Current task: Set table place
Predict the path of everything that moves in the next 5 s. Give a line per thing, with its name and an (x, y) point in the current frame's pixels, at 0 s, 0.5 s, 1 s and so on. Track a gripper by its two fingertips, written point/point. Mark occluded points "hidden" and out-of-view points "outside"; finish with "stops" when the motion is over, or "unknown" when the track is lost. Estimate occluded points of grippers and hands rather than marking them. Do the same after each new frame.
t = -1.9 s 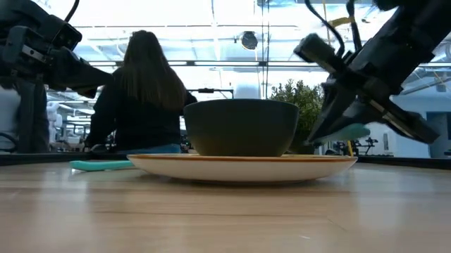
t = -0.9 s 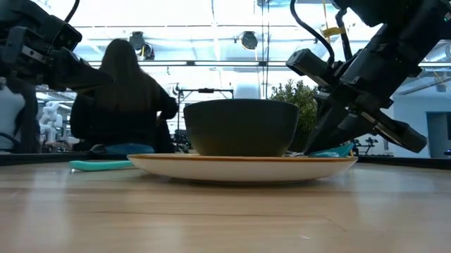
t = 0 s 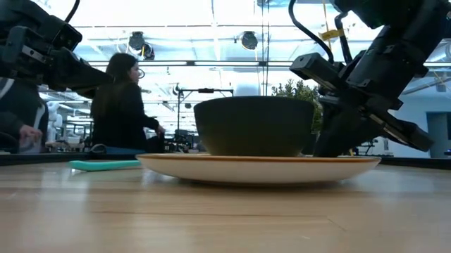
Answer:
white plate with orange rim: (259, 167) (262, 168) (266, 168) (269, 168) (270, 168) (271, 168) (276, 169) (277, 169) (279, 169) (284, 169) (285, 169)
dark bowl: (254, 126) (257, 125) (260, 125) (263, 124) stops
robot's right gripper: (322, 168)/(322, 168) (327, 171)/(327, 171) (329, 173)/(329, 173) (330, 174)/(330, 174) (330, 174)/(330, 174) (330, 174)/(330, 174) (330, 175)/(337, 178) (330, 174)/(336, 177) (328, 172)/(335, 175) (326, 166)/(339, 173) (331, 140)/(343, 147)

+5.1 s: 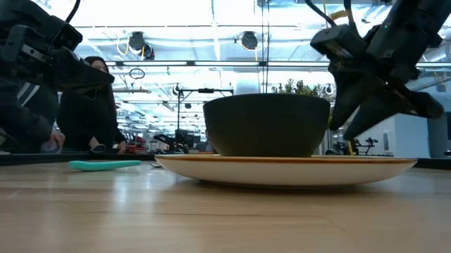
robot's left gripper: (114, 79)/(113, 78) (114, 79)/(112, 78) (117, 70)/(115, 70) (119, 73)/(118, 72) (119, 73)/(118, 72) (120, 74)/(119, 74) (121, 74)/(120, 74) (121, 67)/(120, 66) (119, 80)/(118, 79) (121, 82)/(119, 76) (125, 97)/(120, 83)
robot's right gripper: (331, 132)/(343, 140) (316, 66)/(322, 75) (303, 8)/(303, 8) outside (351, 28)/(351, 28) (342, 40)/(342, 40) (334, 60)/(334, 60) (336, 63)/(336, 63) (336, 66)/(336, 66) (336, 72)/(336, 72) (336, 74)/(336, 74)

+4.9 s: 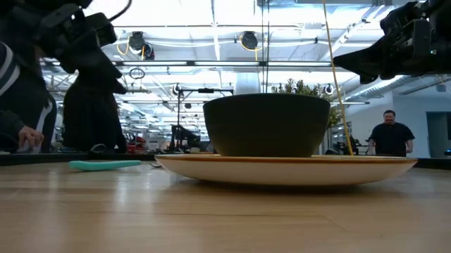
teal-handled spoon: (121, 165) (121, 165) (121, 165) (121, 165) (121, 165) (121, 165) (121, 165) (121, 165) (126, 163) (140, 138) (160, 96)
robot's left gripper: (128, 92)/(123, 77) (115, 123)/(118, 114) (109, 151)/(115, 148) (126, 139)/(132, 133) (114, 157)/(121, 154) (117, 155)/(123, 152) (112, 169)/(117, 169) (113, 171)/(117, 172) (120, 170)/(120, 170) (123, 143)/(124, 143) (130, 128)/(130, 128)

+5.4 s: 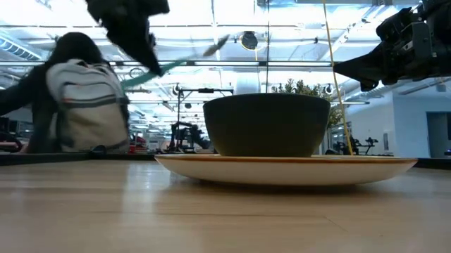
teal-handled spoon: (175, 63) (183, 46) (181, 42) (186, 37) (206, 42) (205, 52) (214, 64) (219, 86) (214, 99) (211, 101) (228, 95)
robot's left gripper: (165, 75)/(163, 74) (174, 58)/(172, 57) (167, 60)/(165, 57) (169, 46)/(167, 43) (186, 57)/(183, 54) (188, 62)/(184, 59) (187, 65)/(183, 63) (200, 86)/(197, 85) (192, 100)/(188, 100) (188, 95)/(183, 96) (201, 93)/(196, 94)

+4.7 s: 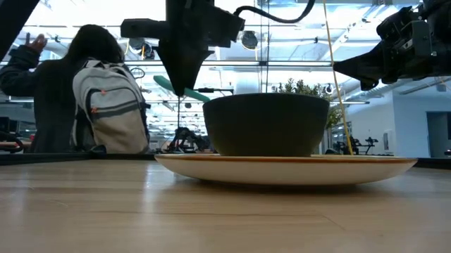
dark bowl: (266, 124) (266, 124) (266, 124) (266, 124) (266, 124) (264, 124) (255, 120) (260, 123) stops
teal-handled spoon: (211, 101) (242, 89) (251, 79) (225, 95) (212, 100) (210, 108) (207, 117) (214, 113) (219, 107) (222, 105) (226, 109)
robot's left gripper: (188, 95)/(183, 95) (224, 89)/(220, 91) (230, 75)/(227, 76) (202, 95)/(198, 95) (187, 95)/(183, 95) (189, 104)/(184, 106) (191, 110)/(186, 112) (203, 100)/(199, 103) (207, 95)/(202, 98) (212, 95)/(207, 98) (218, 99)/(213, 102)

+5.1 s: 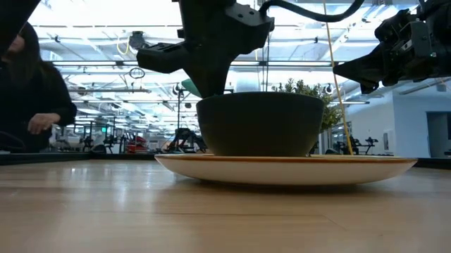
robot's left gripper: (218, 99)/(213, 102) (216, 103)/(210, 105) (208, 103)/(203, 106) (207, 103)/(202, 106) (209, 103)/(201, 107) (210, 103)/(202, 107) (211, 102)/(200, 108) (219, 91)/(198, 105) (219, 67)/(198, 83) (198, 5)/(192, 10) outside

